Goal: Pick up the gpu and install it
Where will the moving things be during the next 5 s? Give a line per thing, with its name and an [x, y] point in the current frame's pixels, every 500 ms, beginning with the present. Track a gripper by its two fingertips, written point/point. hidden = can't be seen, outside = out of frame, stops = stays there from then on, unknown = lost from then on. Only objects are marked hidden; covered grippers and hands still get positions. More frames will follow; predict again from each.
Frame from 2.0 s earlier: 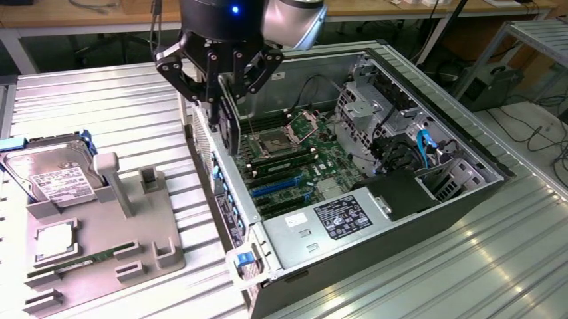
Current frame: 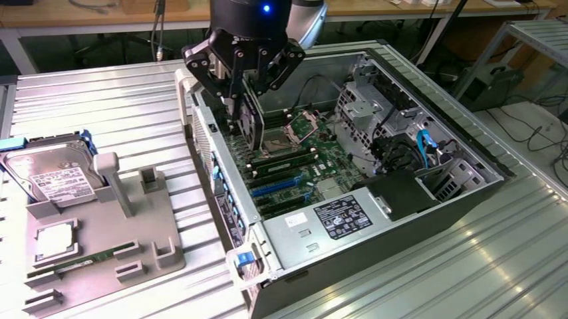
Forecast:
graphics card with black fan: [246, 105] [252, 104] [258, 103] [264, 102] [268, 101] [272, 101] [276, 101] [280, 100] [284, 99] [288, 99] [294, 98]
gripper: [250, 113]/[236, 115] [253, 112]/[240, 115] [258, 111]/[245, 114] [265, 110]/[252, 112] [269, 109]/[256, 111] [272, 108]/[260, 110] [276, 108]/[263, 110] [279, 107]/[267, 109] [284, 106]/[272, 108] [288, 105]/[276, 107] [292, 104]/[280, 106]

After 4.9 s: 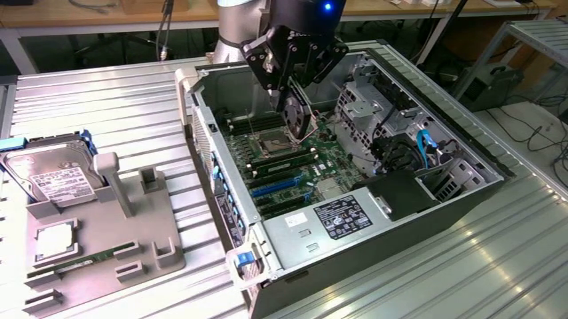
graphics card with black fan: [292, 98] [300, 97] [308, 95] [315, 93] [323, 91] stops
gripper: [291, 105]/[279, 107] [295, 104]/[284, 106] [317, 99]/[306, 101] [322, 99]/[311, 100] stops

